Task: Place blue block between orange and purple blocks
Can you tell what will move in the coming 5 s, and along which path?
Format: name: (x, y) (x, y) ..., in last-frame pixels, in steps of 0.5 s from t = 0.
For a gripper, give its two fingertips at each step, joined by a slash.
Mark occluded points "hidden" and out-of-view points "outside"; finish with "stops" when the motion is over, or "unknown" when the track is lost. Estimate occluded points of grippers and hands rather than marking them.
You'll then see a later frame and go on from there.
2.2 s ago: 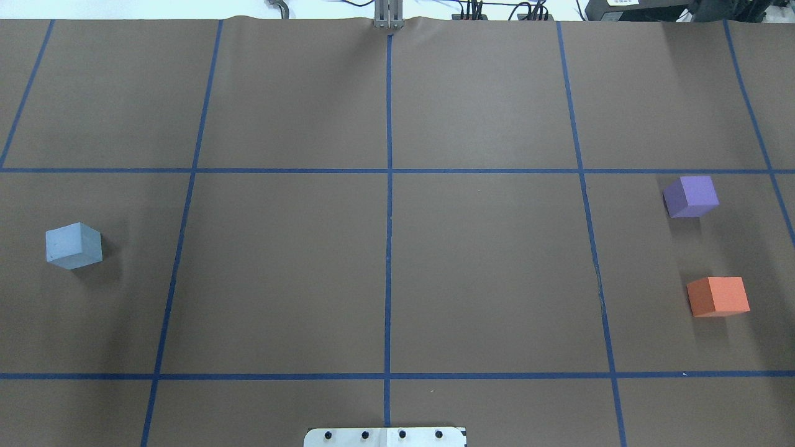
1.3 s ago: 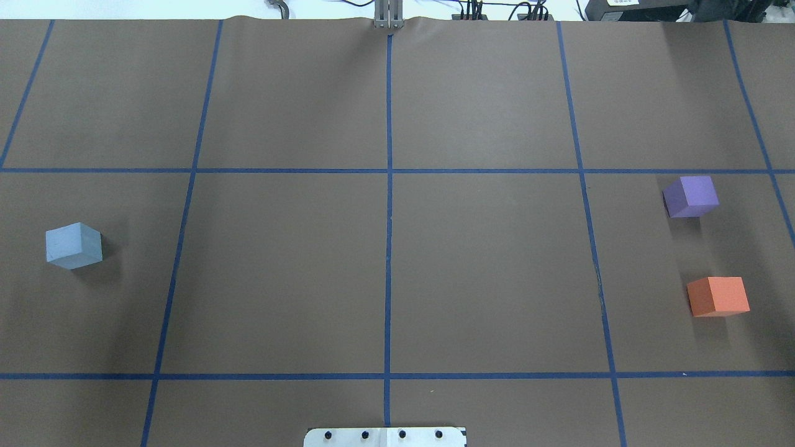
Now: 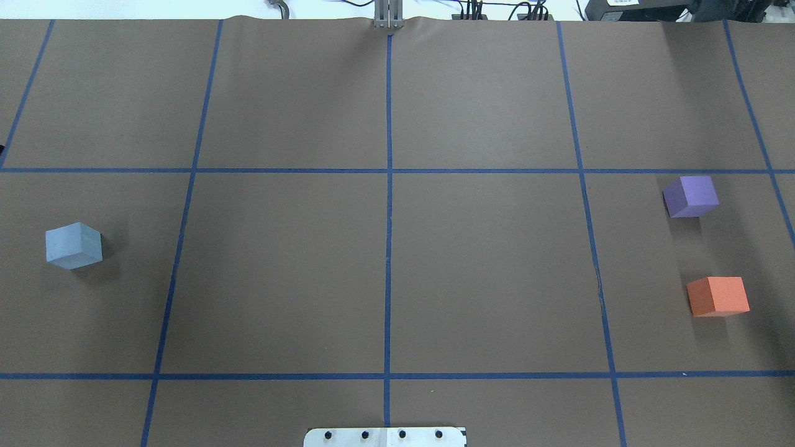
light blue block: (73, 246) (73, 246) (73, 246) (73, 246) (75, 246) (75, 245) (75, 245) (78, 241) (83, 237) (160, 210) (246, 187)
robot's left gripper: outside (18, 202)/(64, 204) (27, 221)/(74, 219) (29, 237)/(76, 234) (35, 241)/(83, 237) (39, 242)/(87, 238) (47, 250)/(94, 247) (51, 250)/(97, 247) (70, 238)/(101, 239) (121, 205)/(151, 208) (237, 187)/(268, 190)

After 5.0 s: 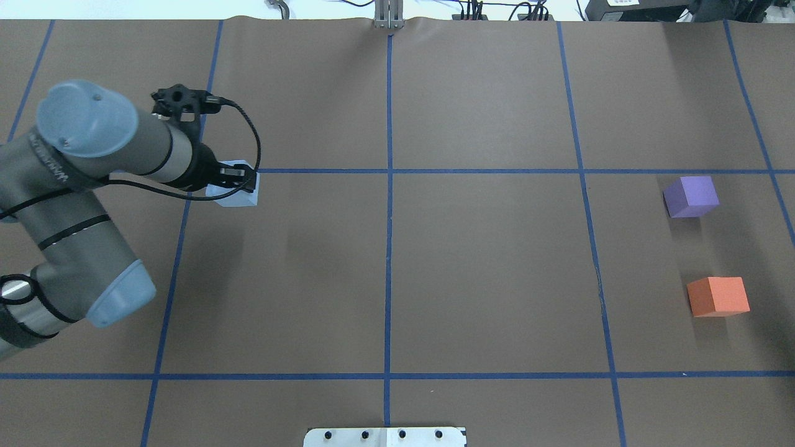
light blue block: (234, 184) (345, 210) (381, 219) stops
robot's left gripper: (225, 186)/(256, 188) (334, 210)/(365, 213) (372, 218)/(401, 220) (368, 210)/(412, 214) (318, 150)/(370, 156) (175, 125)/(230, 136) outside/(47, 134) outside outside stops
robot's right gripper: outside outside outside outside outside (615, 120)/(665, 122) (459, 162)/(513, 164) (382, 192)/(433, 193) (368, 212)/(414, 211) (366, 226)/(410, 226) (372, 221)/(406, 220)

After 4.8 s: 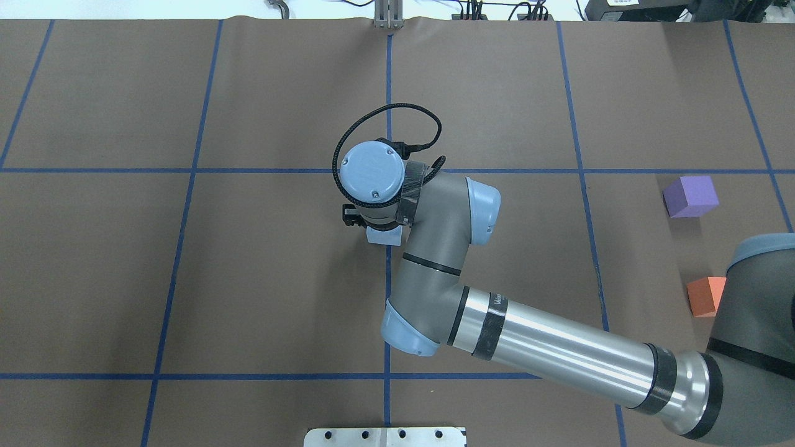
light blue block: (385, 225) (390, 215) (480, 173) (608, 157) (660, 189) (712, 221) (702, 238) stops
robot's right gripper: (367, 224)/(411, 223) (377, 213)/(407, 212) (456, 165)/(489, 164) (591, 154)/(626, 150) (690, 199)/(724, 196) (706, 218)/(738, 219) (686, 233)/(717, 233) (685, 238)/(716, 236) (679, 239)/(726, 234) (693, 222)/(741, 215) (778, 179)/outside

